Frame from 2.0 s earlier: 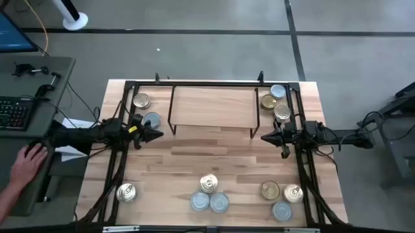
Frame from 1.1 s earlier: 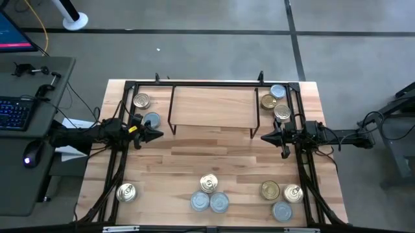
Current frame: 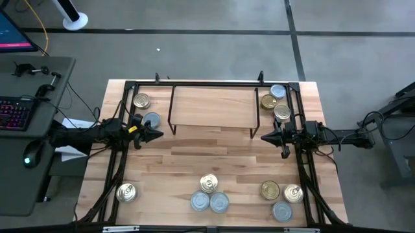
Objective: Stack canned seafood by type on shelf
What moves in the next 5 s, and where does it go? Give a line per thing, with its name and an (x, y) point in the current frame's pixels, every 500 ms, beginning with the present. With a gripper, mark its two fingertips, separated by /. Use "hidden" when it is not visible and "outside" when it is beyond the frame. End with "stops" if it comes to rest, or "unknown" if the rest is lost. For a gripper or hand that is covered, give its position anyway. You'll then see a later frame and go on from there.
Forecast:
gold seafood can: (270, 190) (270, 190) (270, 190) (270, 190) (270, 190) (270, 190) (270, 191) (251, 177) (246, 174) stops
robot's left gripper: (164, 134)/(164, 134) (164, 134)/(164, 134) (164, 134)/(164, 134) (164, 134)/(164, 134) (164, 134)/(164, 134) (163, 129)/(163, 129) (162, 125)/(162, 125) (171, 138)/(171, 138) (204, 149)/(204, 149) (233, 162)/(233, 162) (240, 171)/(240, 171)
robot's right gripper: (260, 138)/(260, 138) (260, 138)/(260, 138) (261, 138)/(261, 138) (273, 134)/(273, 134) (275, 186)/(275, 186) (271, 189)/(271, 189) (269, 189)/(269, 189) (241, 169)/(241, 169) (237, 162)/(237, 162) (265, 183)/(265, 183) (260, 179)/(260, 179)

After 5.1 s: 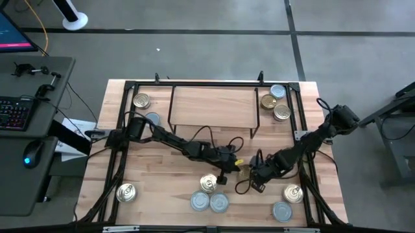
gold seafood can: (246, 173) (237, 168) (229, 164) (228, 164) (224, 162) (222, 161) (220, 160) (215, 158) (212, 157) stops
robot's left gripper: (240, 171)/(240, 171) (230, 167)/(230, 167) (223, 163)/(223, 163) (220, 158)/(220, 158) (213, 158)/(213, 158) (216, 159)/(216, 159) (215, 161)/(215, 161) (209, 158)/(209, 158) (208, 155)/(208, 155) (203, 155)/(203, 155) (204, 158)/(204, 158)
robot's right gripper: (257, 177)/(257, 177) (244, 168)/(244, 168) (237, 161)/(237, 161) (235, 162)/(235, 162) (235, 160)/(235, 160) (232, 160)/(232, 160) (229, 161)/(229, 161) (225, 156)/(225, 156) (226, 156)/(226, 156) (224, 155)/(224, 155) (222, 157)/(222, 157)

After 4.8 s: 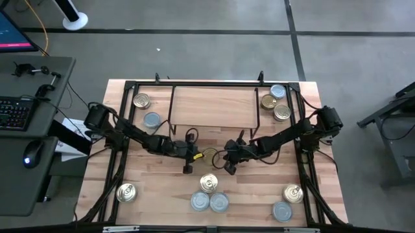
gold seafood can: (210, 157) (211, 157) (209, 157) (206, 146) (204, 144) (205, 144) (207, 152) (218, 161) (221, 161) (221, 160) (217, 163)
robot's left gripper: (204, 157)/(204, 157) (203, 158)/(203, 158) (200, 159)/(200, 159) (198, 161)/(198, 161) (198, 151)/(198, 151) (203, 148)/(203, 148) (200, 156)/(200, 156) (212, 160)/(212, 160) (216, 164)/(216, 164) (216, 161)/(216, 161) (210, 162)/(210, 162)
robot's right gripper: (223, 158)/(223, 158) (219, 157)/(219, 157) (213, 158)/(213, 158) (206, 155)/(206, 155) (211, 149)/(211, 149) (210, 143)/(210, 143) (213, 153)/(213, 153) (225, 158)/(225, 158) (237, 160)/(237, 160) (230, 164)/(230, 164) (219, 167)/(219, 167)

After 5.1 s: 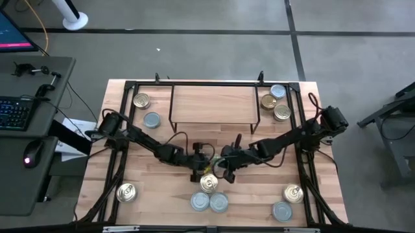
gold seafood can: (217, 164) (213, 164) (215, 155) (213, 154) (213, 155) hidden hidden hidden (237, 102) stops
robot's left gripper: (209, 164)/(209, 164) (203, 165)/(203, 165) (183, 156)/(183, 156) (183, 157)/(183, 157) (182, 158)/(182, 158) (183, 156)/(183, 156) (189, 152)/(189, 152) (200, 145)/(200, 145) (202, 135)/(202, 135) stops
robot's right gripper: (218, 166)/(218, 166) (212, 163)/(212, 163) (211, 155)/(217, 149) (210, 150)/(219, 148) (209, 154)/(218, 151) (215, 158)/(222, 156) (231, 156)/(234, 152) (253, 119)/(256, 116) (243, 101)/(246, 99) (240, 102)/(244, 101) (242, 101)/(249, 98)

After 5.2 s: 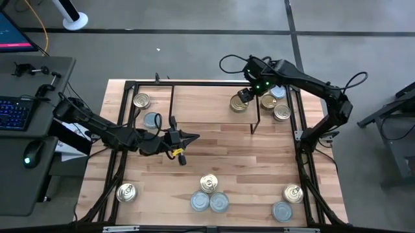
blue-grey seafood can: (281, 211) (281, 211) (281, 211) (281, 211) (281, 211) (281, 211) (267, 201) (239, 172) (228, 155) stops
robot's left gripper: (200, 136)/(200, 136) (200, 135)/(200, 135) (204, 136)/(204, 136) (204, 137)/(204, 137) (204, 137)/(204, 137) (203, 137)/(203, 137) (197, 151)/(197, 151) (196, 148)/(196, 148) (211, 149)/(211, 149) (224, 149)/(224, 149) (222, 153)/(222, 153)
robot's right gripper: (245, 98)/(252, 95) (256, 112)/(259, 109) (277, 171)/(277, 171) (278, 148)/(278, 148) (265, 180)/(265, 180) (281, 211)/(281, 211) (266, 203)/(266, 203) (237, 163)/(237, 163) (231, 158)/(231, 158) (244, 158)/(244, 158) (236, 152)/(236, 152)

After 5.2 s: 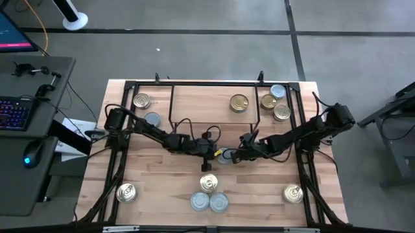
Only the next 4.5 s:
blue-grey seafood can: (224, 156) (223, 156) (221, 156) (219, 157) (218, 157) (213, 160) (207, 156) (206, 151) hidden hidden
robot's left gripper: (220, 155)/(220, 155) (217, 156)/(217, 156) (215, 159)/(215, 159) (213, 156)/(213, 156) (212, 160)/(212, 160) (208, 166)/(208, 166) (201, 166)/(201, 166) (181, 152)/(181, 152) (175, 143)/(175, 143) (174, 144)/(174, 144)
robot's right gripper: (234, 153)/(234, 153) (226, 155)/(226, 155) (232, 153)/(232, 153) (229, 155)/(229, 155) (227, 155)/(227, 155) (216, 157)/(216, 157) (213, 158)/(213, 158) (200, 154)/(203, 151) (199, 152)/(206, 144) (200, 153)/(207, 147)

